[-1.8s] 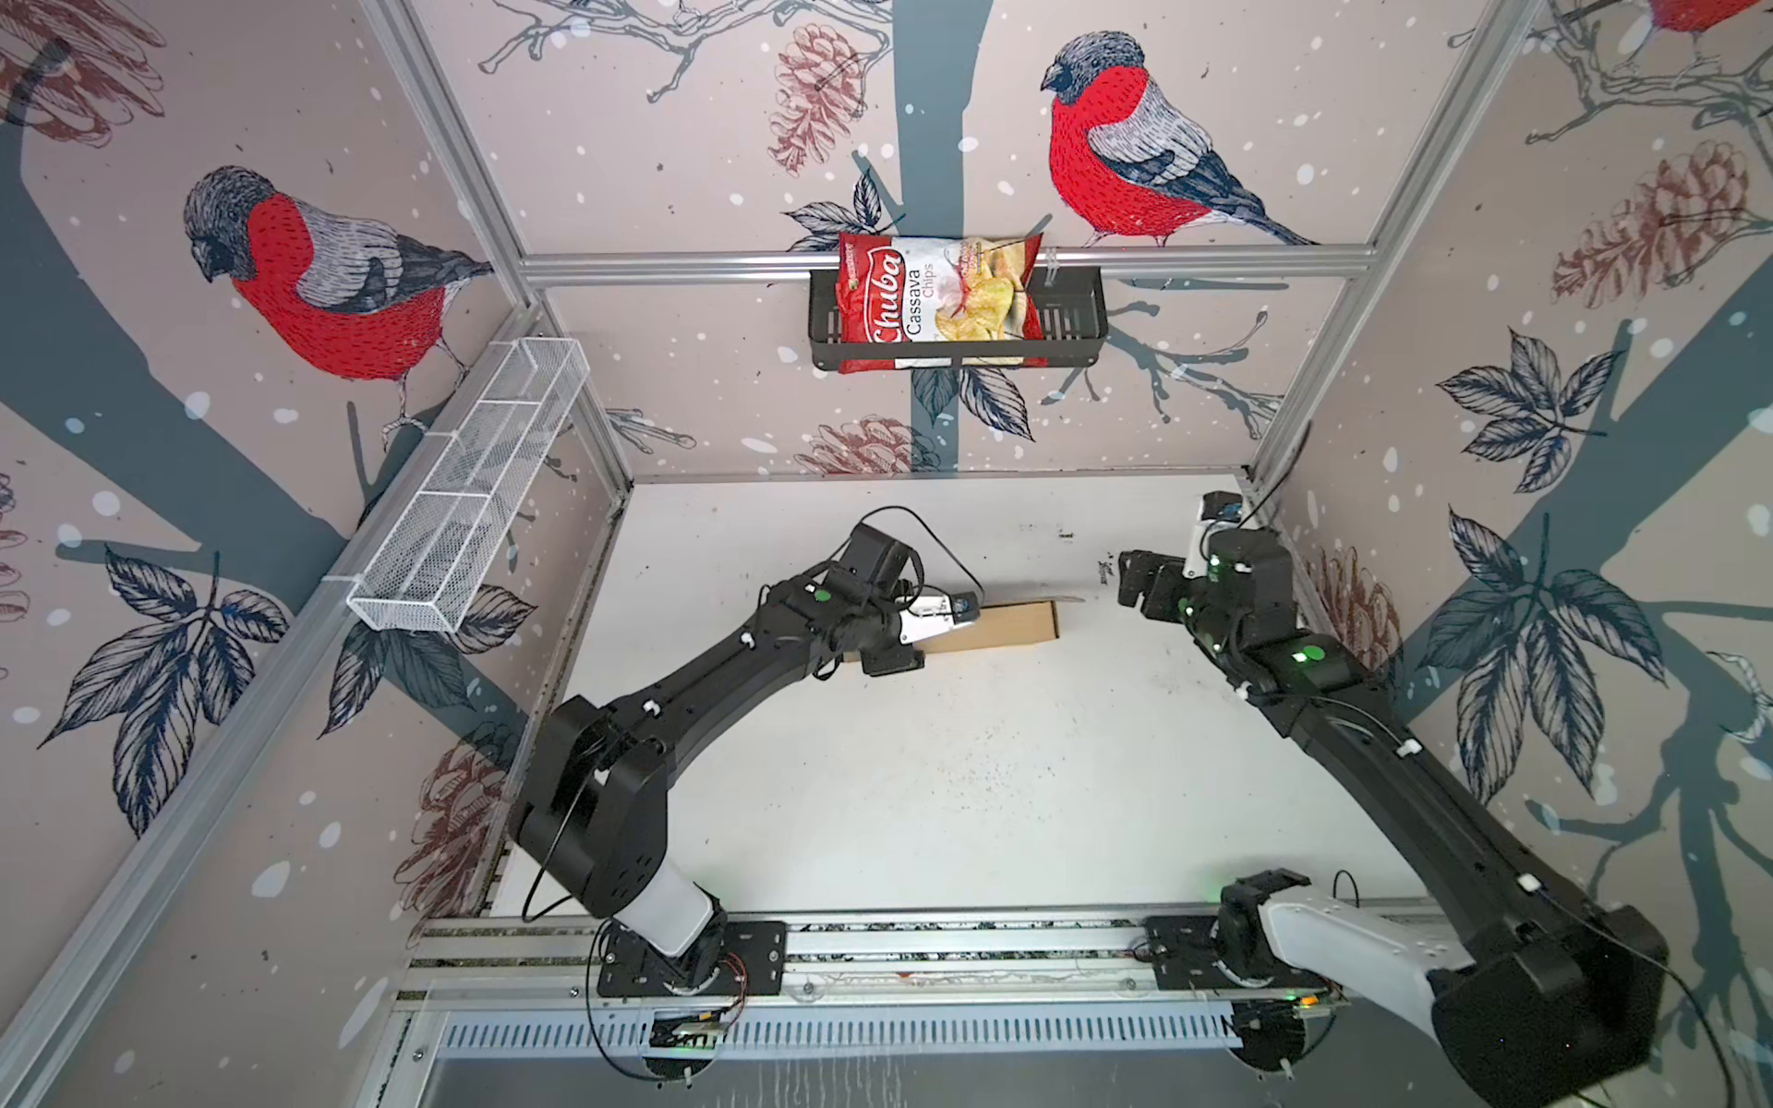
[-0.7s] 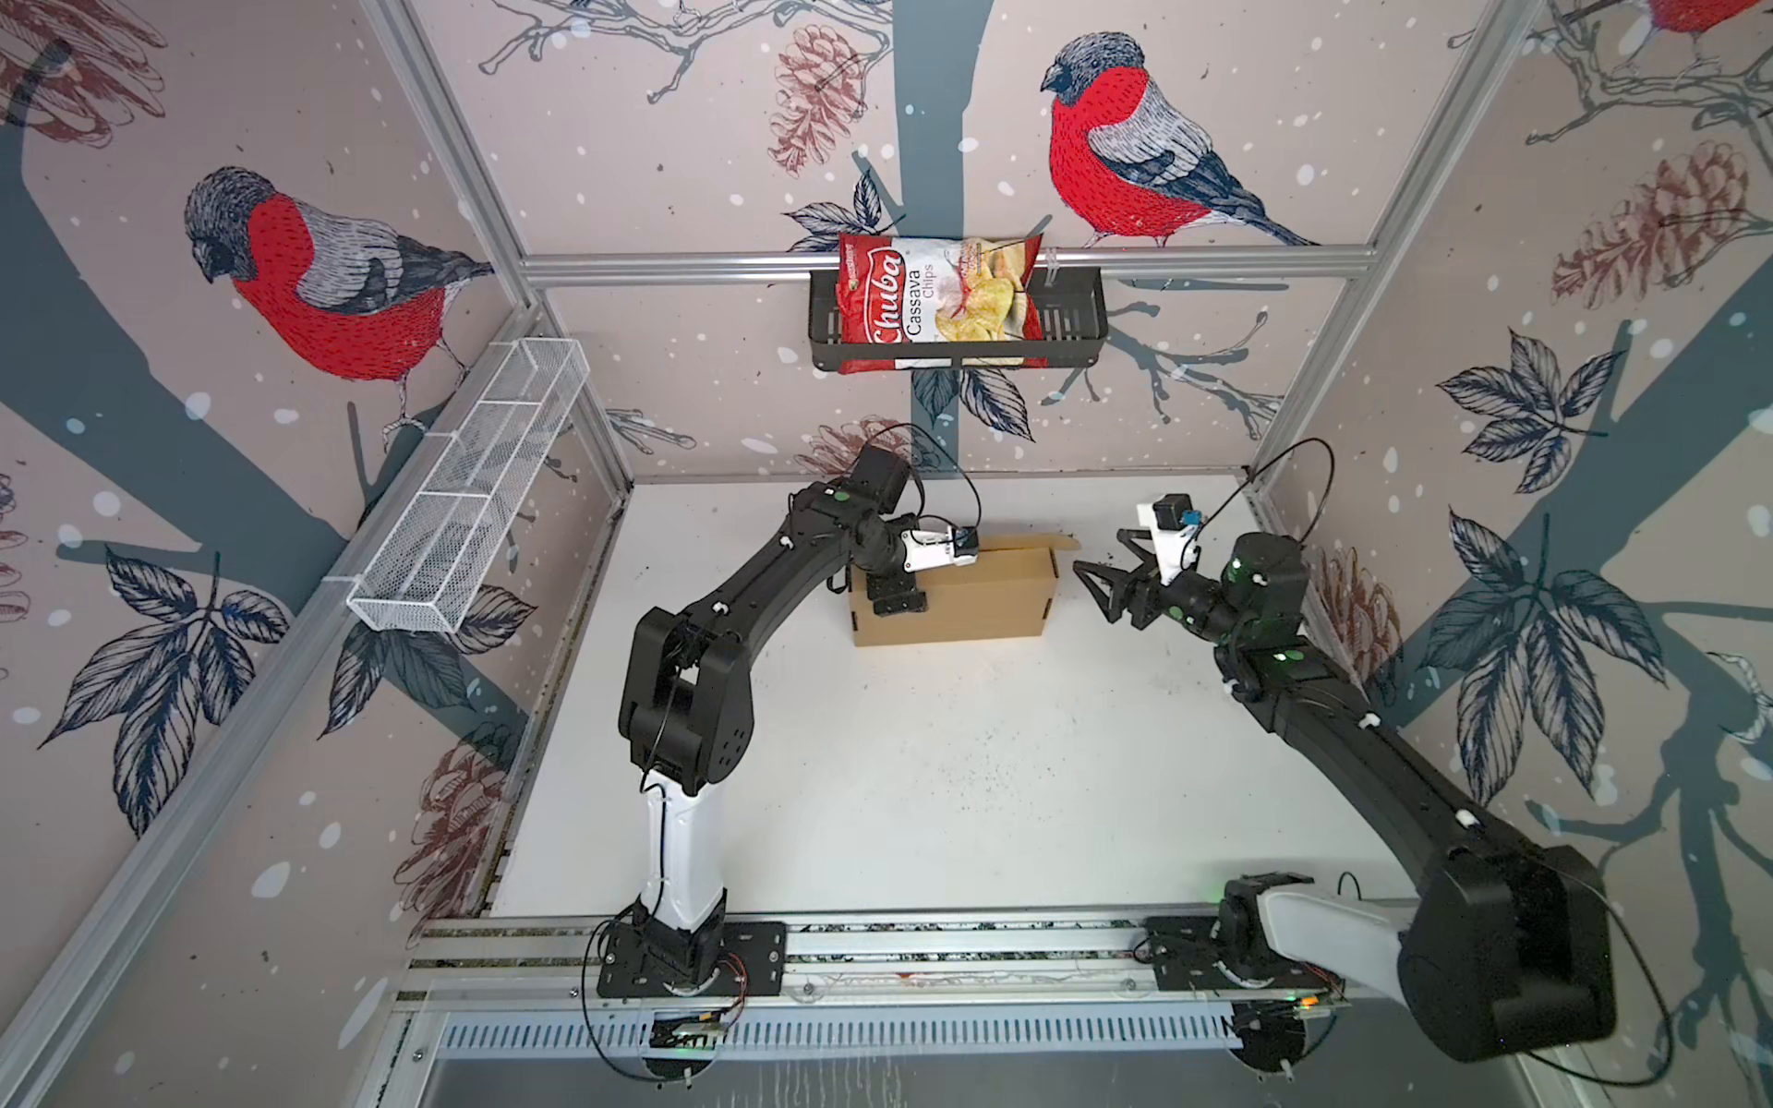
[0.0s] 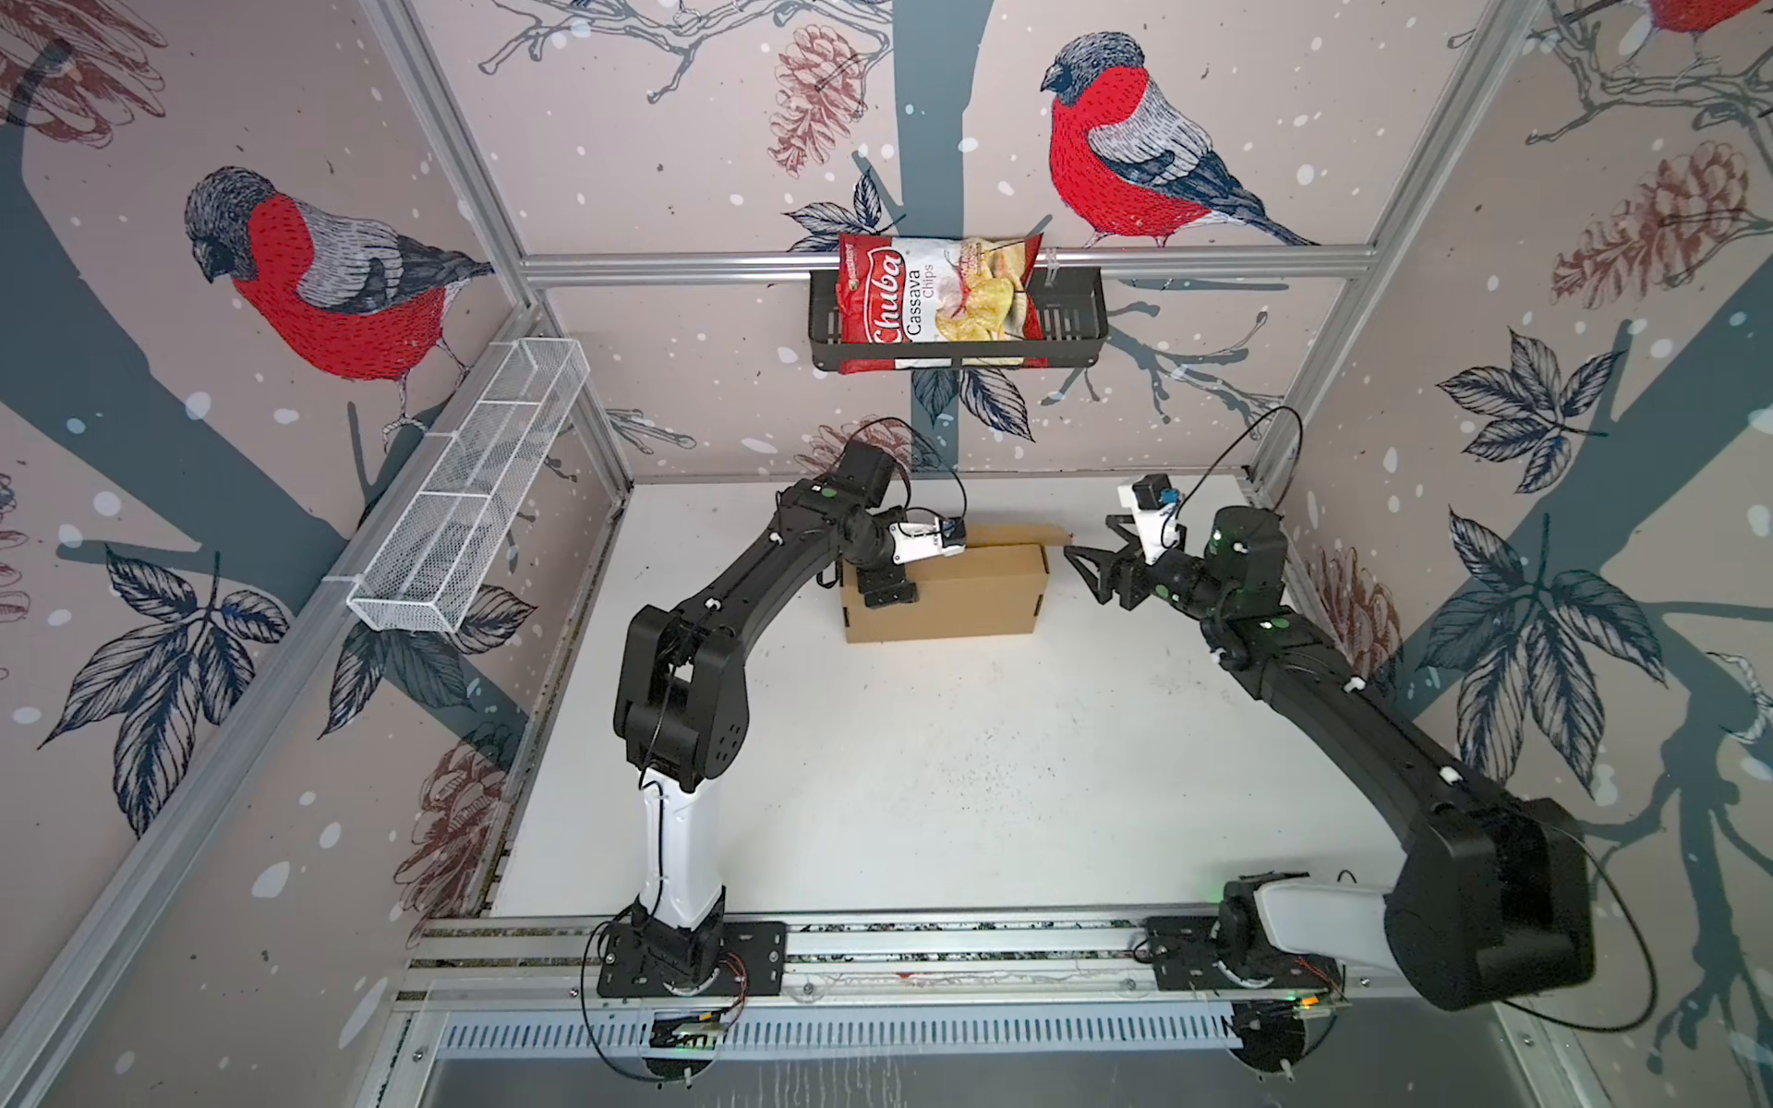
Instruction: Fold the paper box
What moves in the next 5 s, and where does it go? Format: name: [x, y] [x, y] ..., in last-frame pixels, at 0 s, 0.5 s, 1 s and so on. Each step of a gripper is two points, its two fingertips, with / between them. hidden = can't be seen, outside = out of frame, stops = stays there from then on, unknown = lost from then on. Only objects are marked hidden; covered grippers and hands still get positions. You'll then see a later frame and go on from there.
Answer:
robot's left gripper: [907, 546]/[914, 598] [907, 546]/[914, 607] [906, 506]/[919, 570] [874, 475]/[905, 539] [764, 494]/[825, 528] [788, 501]/[835, 536] [807, 526]/[841, 556] [814, 532]/[836, 550] [820, 538]/[831, 547] [824, 537]/[831, 543] [792, 528]/[824, 547]
robot's right gripper: [1066, 549]/[1106, 521] [1069, 554]/[1108, 525] [1056, 553]/[1093, 524] [1064, 544]/[1100, 517] [1082, 538]/[1113, 513] [1064, 555]/[1089, 527] [1056, 555]/[1075, 532] [1053, 554]/[1064, 540] [1050, 546]/[1053, 543] stops

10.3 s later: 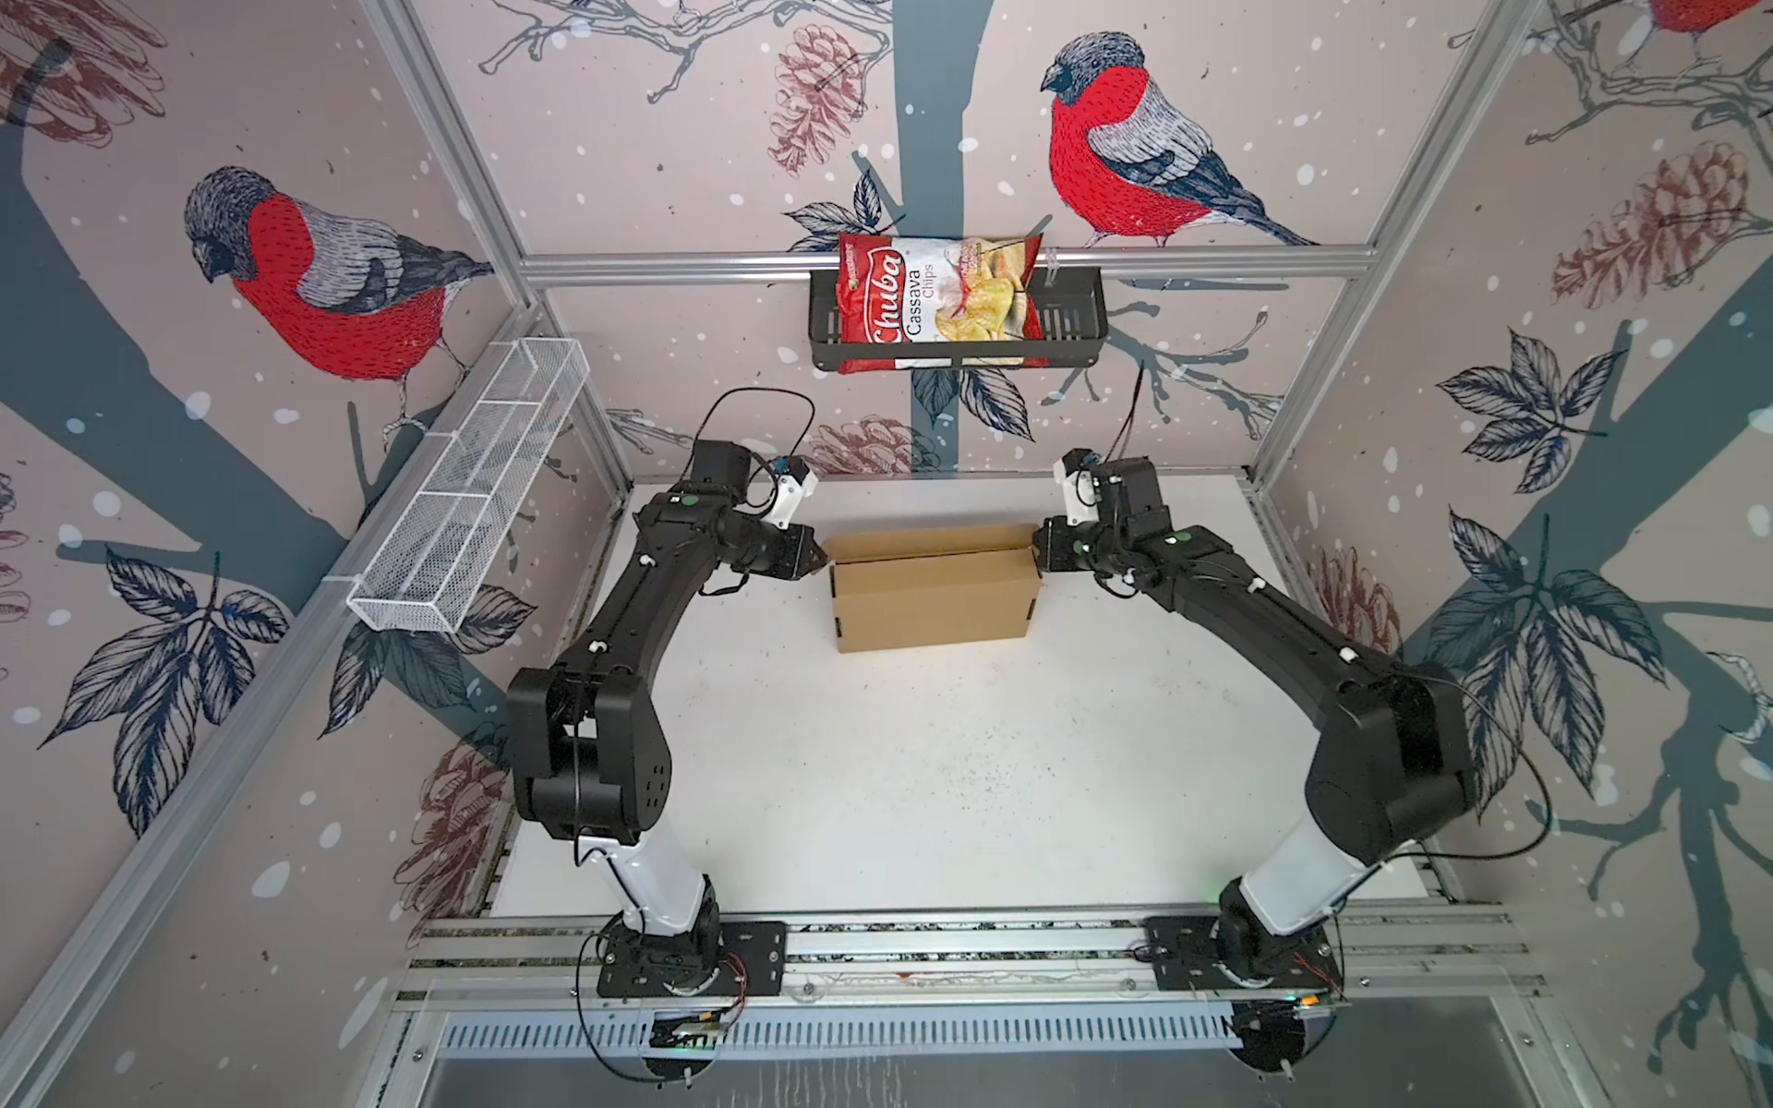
brown cardboard box: [934, 587] [934, 584] [948, 583] [962, 585] stops
robot's left gripper: [818, 558]/[824, 559] [827, 556]/[827, 556] [835, 552]/[836, 552] [858, 546]/[859, 546] [862, 551]/[863, 551] [863, 551]/[864, 551] [865, 551]/[865, 551] [866, 551]/[867, 551] [866, 556]/[867, 556] [860, 541]/[873, 540] [834, 524]/[853, 527]
robot's right gripper: [1034, 538]/[1035, 538] [1034, 538]/[1035, 538] [1043, 542]/[1045, 542] [1070, 551]/[1072, 551] stops

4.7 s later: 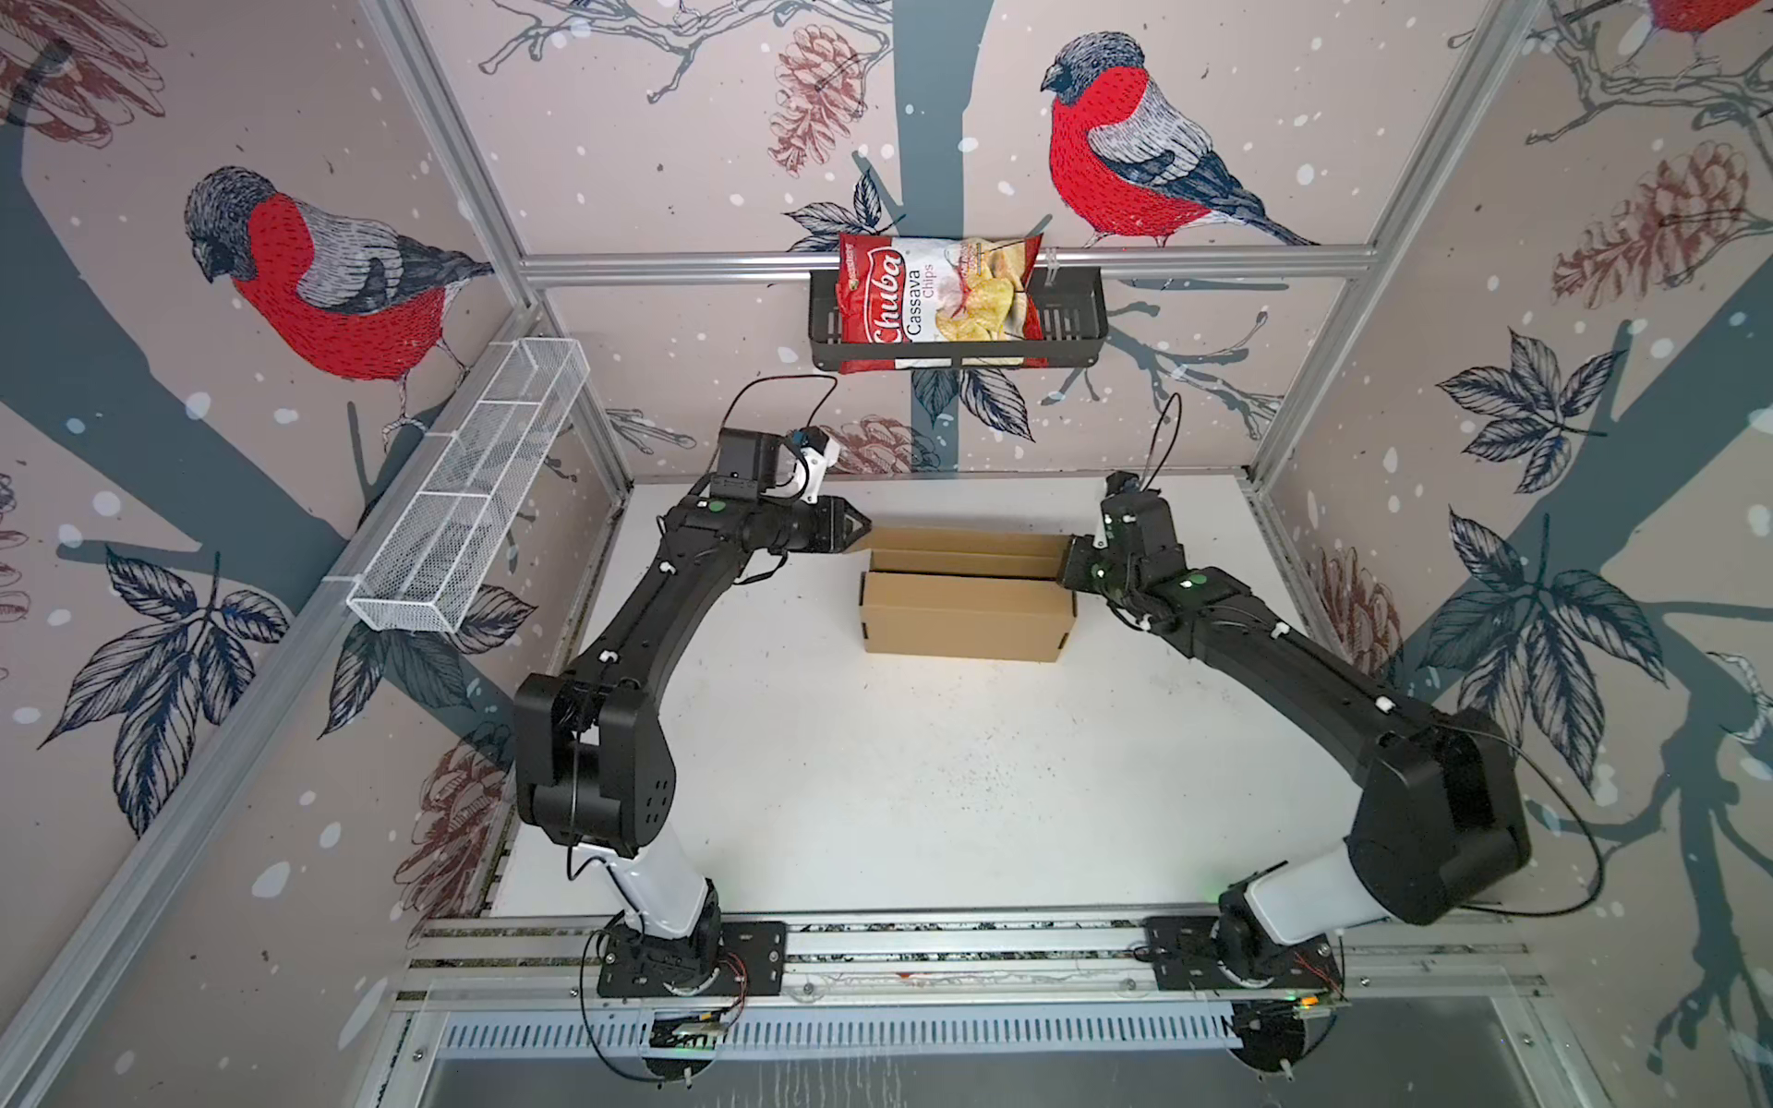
brown cardboard box: [970, 596] [967, 591] [967, 588] [967, 583] [967, 584] [967, 585] [965, 598] [958, 662] stops
robot's left gripper: [852, 524]/[868, 524] [896, 600]/[912, 607] [945, 655]/[960, 663] [946, 652]/[960, 663] [952, 636]/[968, 646] [907, 588]/[932, 605] [771, 556]/[793, 555] [730, 558]/[772, 553] [786, 576]/[829, 589] [820, 563]/[849, 582] [861, 579]/[865, 583]
robot's right gripper: [1072, 550]/[1074, 550] [1071, 549]/[1075, 549] [1054, 539]/[1082, 543] [990, 495]/[1028, 494] [960, 540]/[981, 543] [964, 542]/[996, 541] [926, 693]/[960, 670] [935, 736]/[981, 687] [1103, 623]/[1172, 609] [1079, 642]/[1127, 621] [1074, 640]/[1092, 630]

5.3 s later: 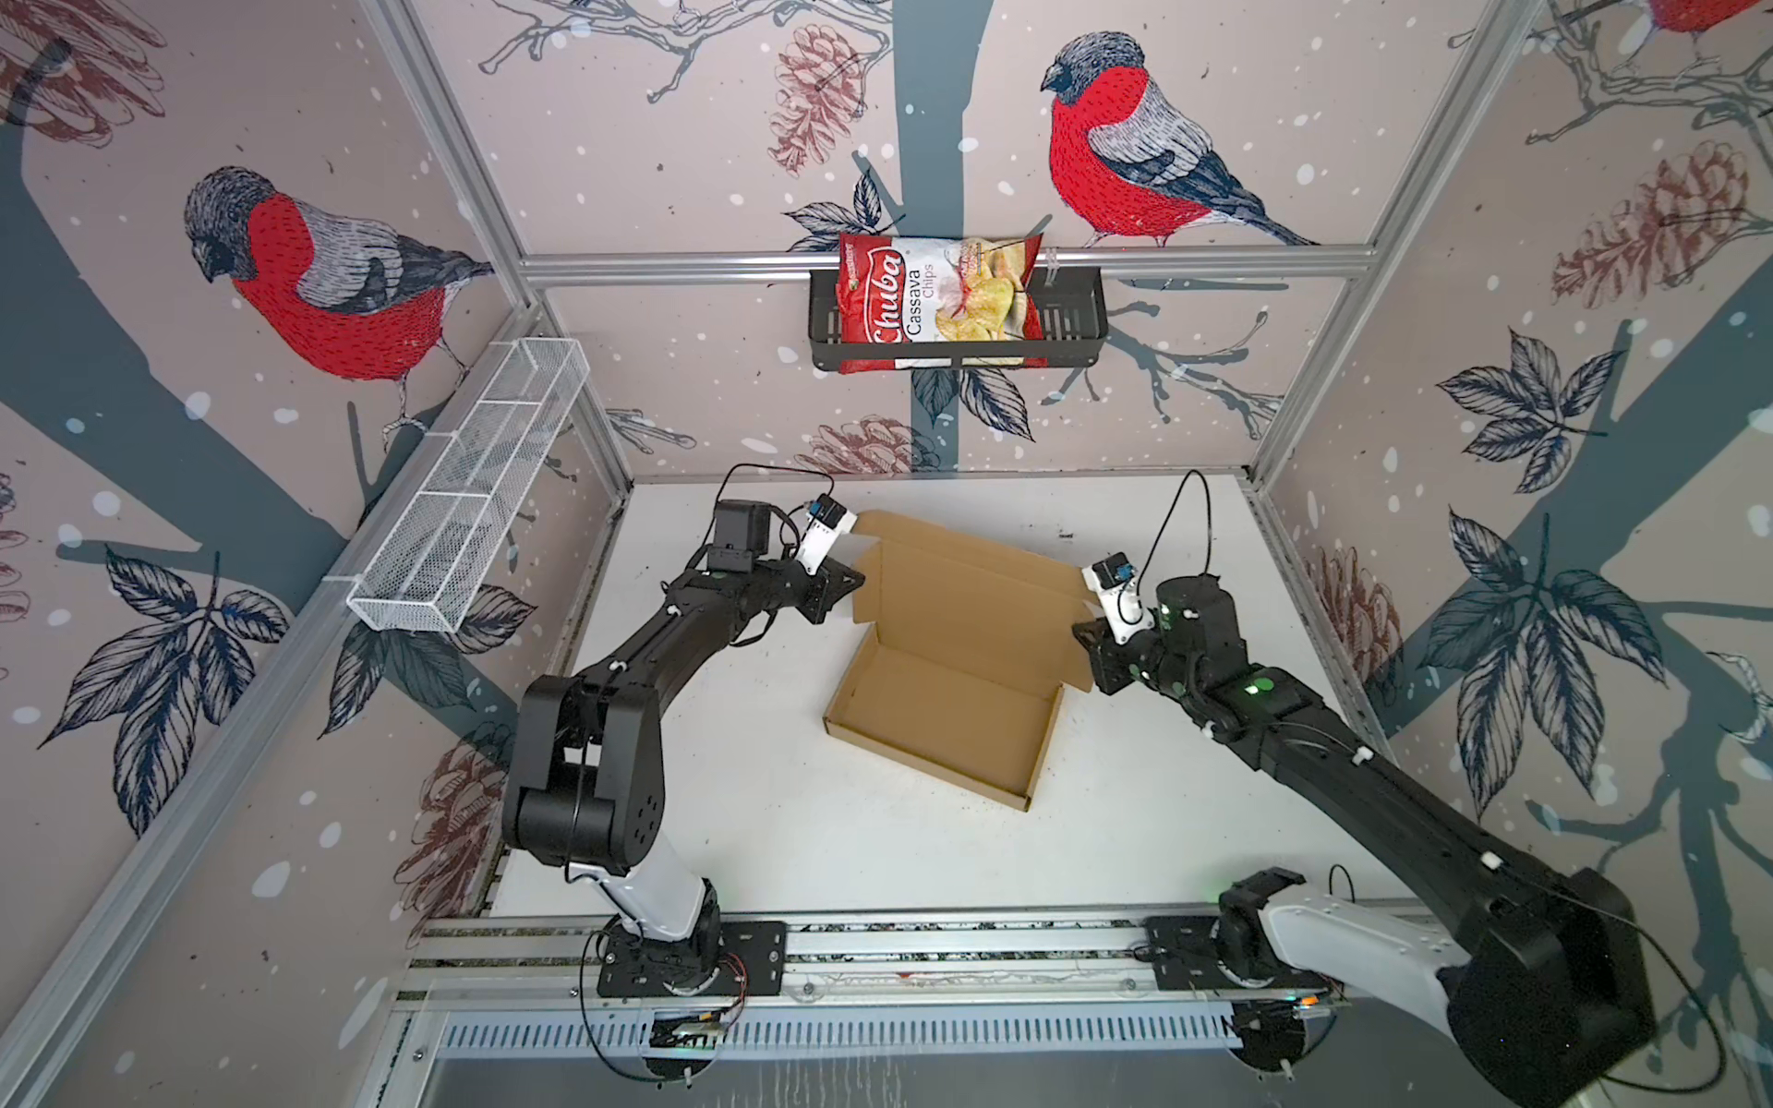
brown cardboard box: [958, 659] [954, 621] [949, 582] [945, 553] [948, 560] [946, 572] [948, 579] [954, 579] [958, 585] [955, 604] [959, 628]
robot's left gripper: [862, 578]/[863, 579] [849, 583]/[850, 583] [843, 568]/[844, 568] [841, 551]/[842, 551] [840, 566]/[841, 567] [834, 562]/[835, 563] [825, 566]/[826, 567] [839, 553]/[839, 553] [842, 551]/[843, 551] [844, 560]/[845, 560] [858, 587]/[859, 588]
robot's right gripper: [1074, 630]/[1080, 627] [1074, 583]/[1095, 576] [1087, 582]/[1130, 569] [1094, 553]/[1141, 535] [1029, 556]/[1069, 551] [1028, 591]/[1043, 589] [1041, 649]/[1084, 649] [1081, 545]/[1124, 531] [1050, 532]/[1063, 520] [1052, 556]/[1054, 556] [1060, 592]/[1062, 591]

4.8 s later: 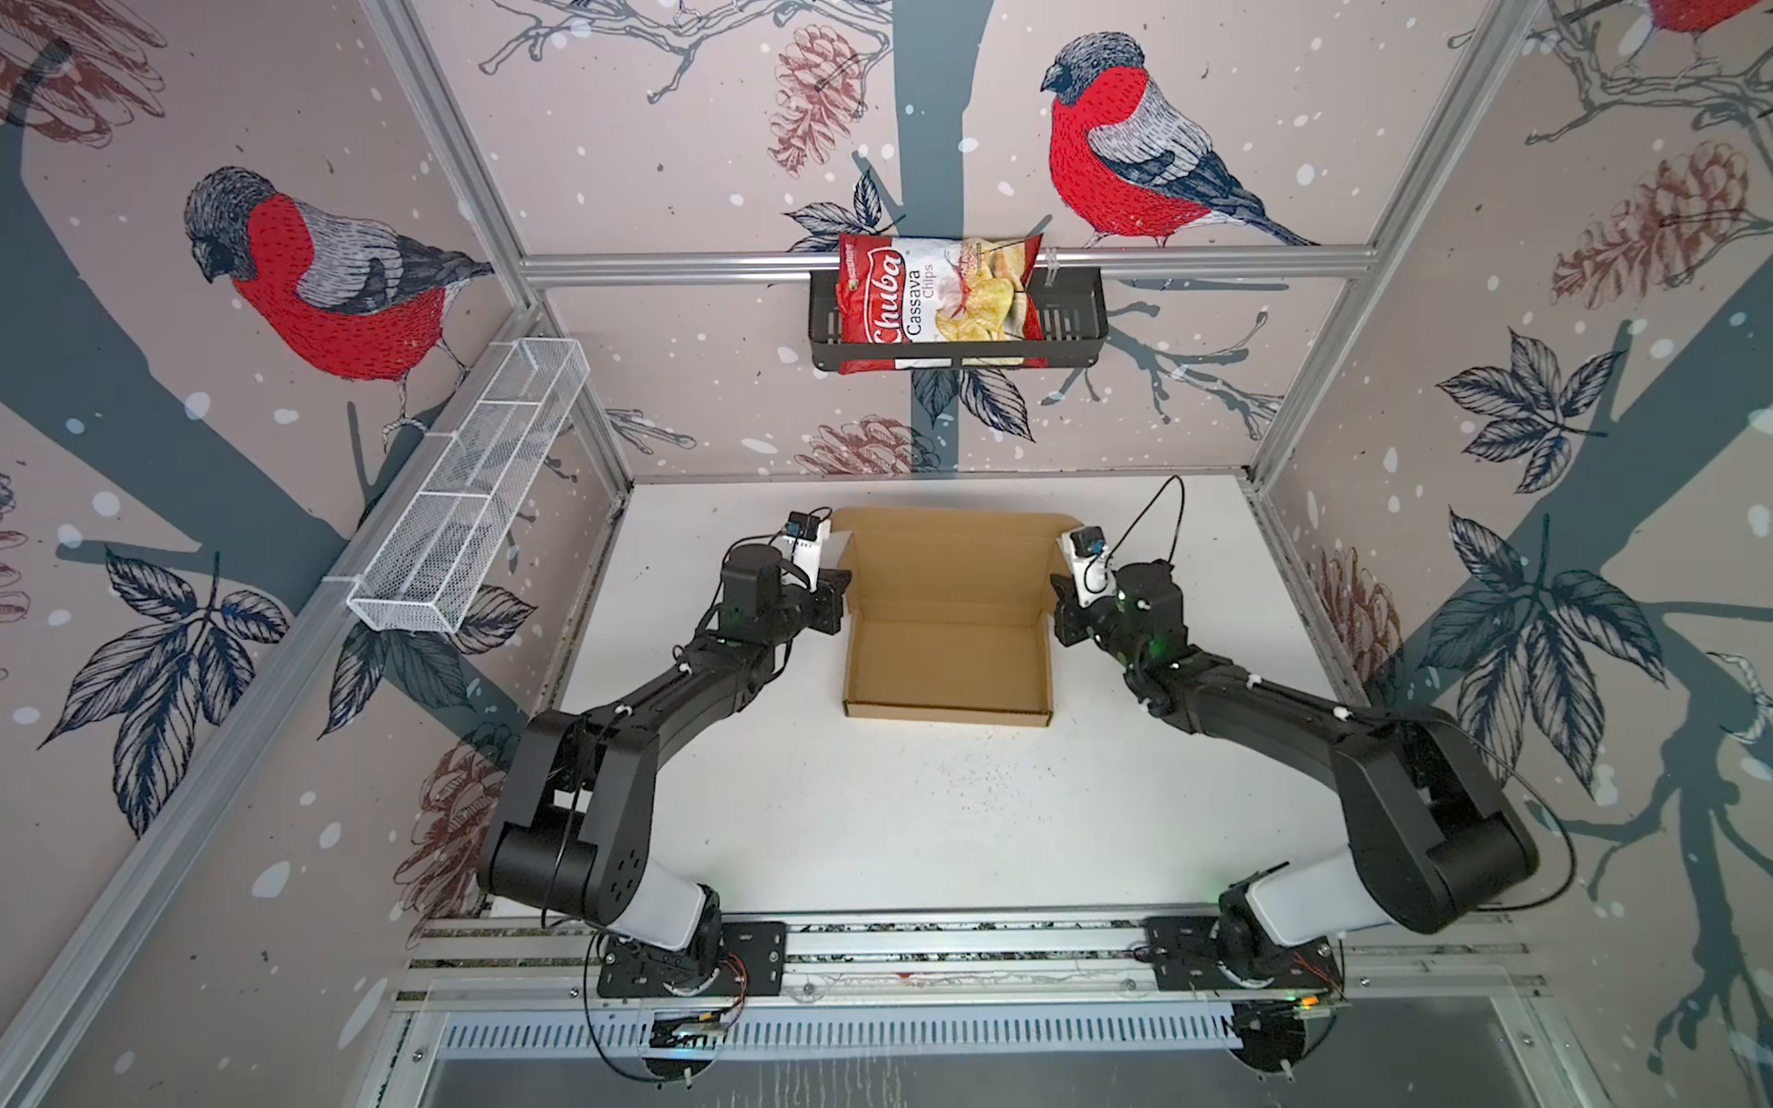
brown cardboard box: [953, 615] [967, 645] [973, 657] [980, 669] [980, 678] [968, 684] [950, 693] [948, 696] [944, 698] [937, 706] [934, 720]
robot's left gripper: [849, 574]/[850, 574] [866, 605]/[867, 605] [885, 603]/[886, 604] [887, 627]/[887, 627] [875, 657]/[876, 658] [855, 660]/[856, 660] [847, 655]/[847, 655] [845, 659]/[847, 659] [835, 665]/[844, 667] [802, 665]/[834, 670] [777, 666]/[804, 666]
robot's right gripper: [1051, 578]/[1053, 577] [1069, 608]/[1071, 608] [1083, 614]/[1085, 614] [1083, 621]/[1085, 621] [1071, 640]/[1078, 639] [1055, 653]/[1095, 646] [1060, 657]/[1102, 642] [1004, 589]/[1042, 570] [949, 650]/[977, 632] [948, 679]/[974, 662] [946, 679]/[971, 664]

